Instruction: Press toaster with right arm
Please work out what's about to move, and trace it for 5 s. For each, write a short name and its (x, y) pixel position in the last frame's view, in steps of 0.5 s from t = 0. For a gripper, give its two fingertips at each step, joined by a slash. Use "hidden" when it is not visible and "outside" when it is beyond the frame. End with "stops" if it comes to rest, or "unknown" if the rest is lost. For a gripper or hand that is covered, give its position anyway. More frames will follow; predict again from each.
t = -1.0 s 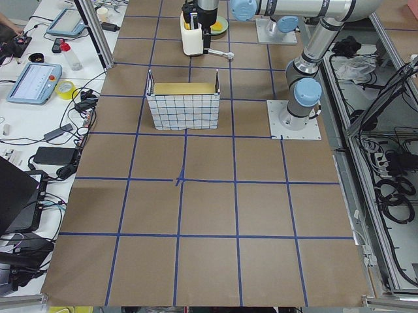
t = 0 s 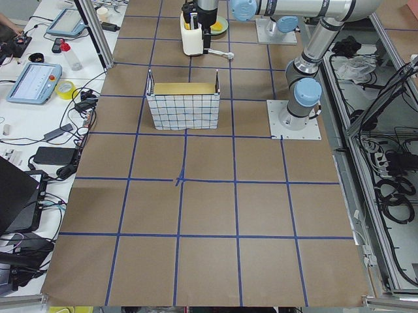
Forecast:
left gripper: outside outside outside outside outside (193, 11)/(195, 11) (192, 14)/(194, 14) (192, 17)/(194, 17) (191, 20)/(193, 20) (191, 22)/(193, 22) (191, 24)/(193, 24)

